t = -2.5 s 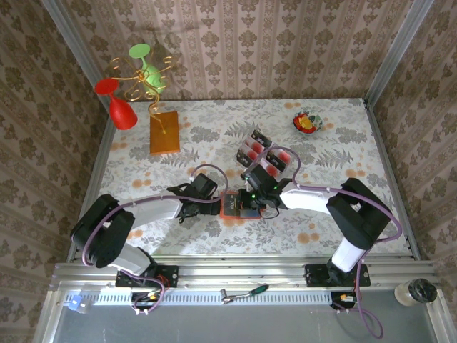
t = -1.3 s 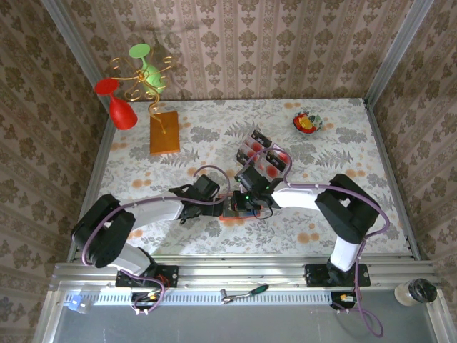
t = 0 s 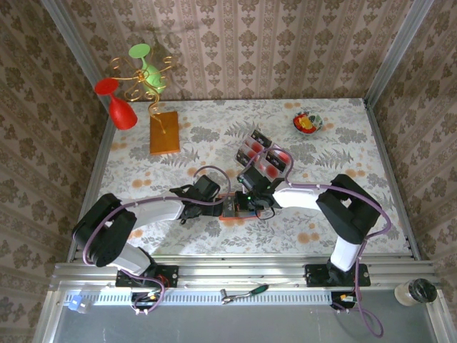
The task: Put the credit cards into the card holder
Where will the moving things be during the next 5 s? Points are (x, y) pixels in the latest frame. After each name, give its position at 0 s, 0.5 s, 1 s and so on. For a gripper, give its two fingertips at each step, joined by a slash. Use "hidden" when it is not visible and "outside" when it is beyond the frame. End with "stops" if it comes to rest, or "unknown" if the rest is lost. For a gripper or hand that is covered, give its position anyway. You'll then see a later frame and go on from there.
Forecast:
robot's left gripper: (192, 203)/(216, 205) (188, 201)/(213, 203) (188, 202)/(213, 203) (188, 201)/(213, 203) (188, 201)/(213, 203) (188, 201)/(213, 203) (188, 201)/(212, 202) (187, 201)/(211, 202) (183, 196)/(207, 196) (187, 193)/(211, 194) (211, 189)/(235, 191)
robot's right gripper: (236, 206)/(237, 206) (235, 206)/(235, 206) (233, 206)/(233, 206) (234, 204)/(235, 204) (234, 198)/(235, 198) (233, 200)/(234, 200) (233, 200)/(233, 200) (235, 201)/(236, 201) (232, 207)/(232, 207) (231, 205)/(231, 205) (248, 189)/(248, 189)

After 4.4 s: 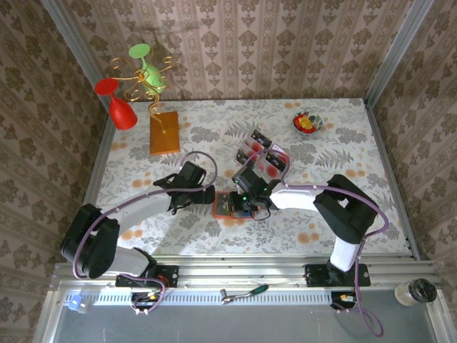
robot's left gripper: (184, 193)/(209, 193) (207, 187)/(232, 189) (214, 197)/(238, 199) (212, 200)/(236, 204) (212, 199)/(235, 205) (212, 201)/(232, 205) stops
robot's right gripper: (230, 207)/(230, 207) (246, 189)/(246, 189) (248, 192)/(248, 192) (248, 197)/(248, 197) (243, 199)/(244, 199) (241, 197)/(247, 198) (240, 198)/(247, 199) (237, 196)/(246, 198) (236, 196)/(246, 199) (237, 197)/(246, 200) (239, 199)/(246, 202)

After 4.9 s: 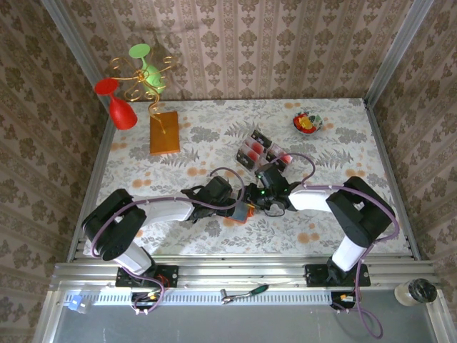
robot's left gripper: (213, 201)/(230, 205) (213, 201)/(230, 205) (212, 201)/(229, 205) (212, 202)/(229, 206) (212, 202)/(229, 205) (211, 202)/(228, 206) (211, 202)/(228, 206) (211, 202)/(228, 206) (210, 202)/(228, 206) (195, 191)/(214, 191) (182, 197)/(201, 197)
robot's right gripper: (238, 198)/(245, 201) (239, 198)/(244, 202) (235, 196)/(240, 200) (243, 201)/(254, 204) (249, 210)/(257, 211) (254, 198)/(258, 198) (245, 192)/(252, 192) (235, 190)/(243, 192) (231, 191)/(239, 193) (220, 187)/(233, 192) (208, 195)/(222, 201)

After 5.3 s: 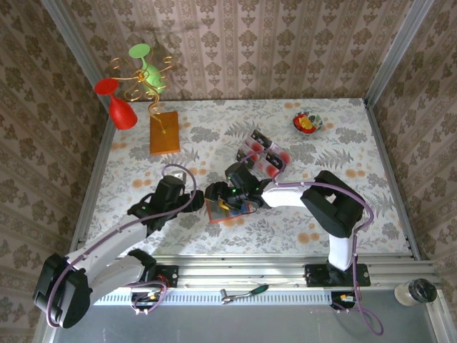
robot's left gripper: (180, 196)/(199, 195) (182, 200)/(201, 199) (189, 203)/(207, 202) (190, 207)/(209, 207) (191, 206)/(209, 206) (191, 206)/(210, 206) (193, 200)/(215, 202) (192, 202)/(214, 204) stops
robot's right gripper: (206, 196)/(219, 203) (209, 195)/(220, 202) (217, 197)/(221, 199) (220, 196)/(223, 199) (222, 191)/(226, 193) (228, 195)/(228, 196) (226, 197)/(226, 197) (228, 196)/(229, 196) (260, 161)/(270, 162) (268, 162)/(275, 159) (268, 164)/(272, 163)

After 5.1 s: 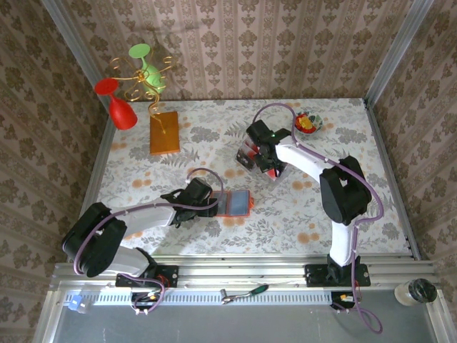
red and white credit card: (271, 170) (271, 169) (244, 178) (233, 192) (233, 200) (233, 202) (234, 201) (235, 200) (232, 194) stops
robot's right gripper: (268, 164)/(271, 163) (267, 163)/(268, 163) (246, 162)/(247, 161) (231, 186)/(231, 186) (233, 196)/(233, 195) (233, 196)/(233, 196) (232, 196)/(232, 196) (236, 193)/(237, 193) stops

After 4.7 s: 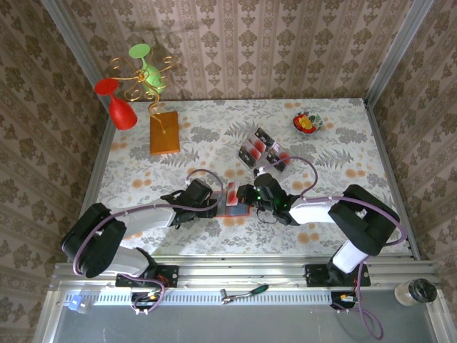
red and white credit card: (232, 194) (231, 196) (231, 198) (230, 199) (230, 202) (231, 203) (230, 204) (227, 204) stops
robot's right gripper: (238, 191)/(238, 191) (237, 193)/(237, 193) (237, 194)/(238, 194) (236, 197)/(236, 197) (236, 199)/(237, 199) (237, 201)/(238, 201) (237, 203)/(238, 203) (234, 202)/(235, 202) (232, 200)/(239, 202) (235, 199)/(237, 199) (231, 200)/(233, 200)

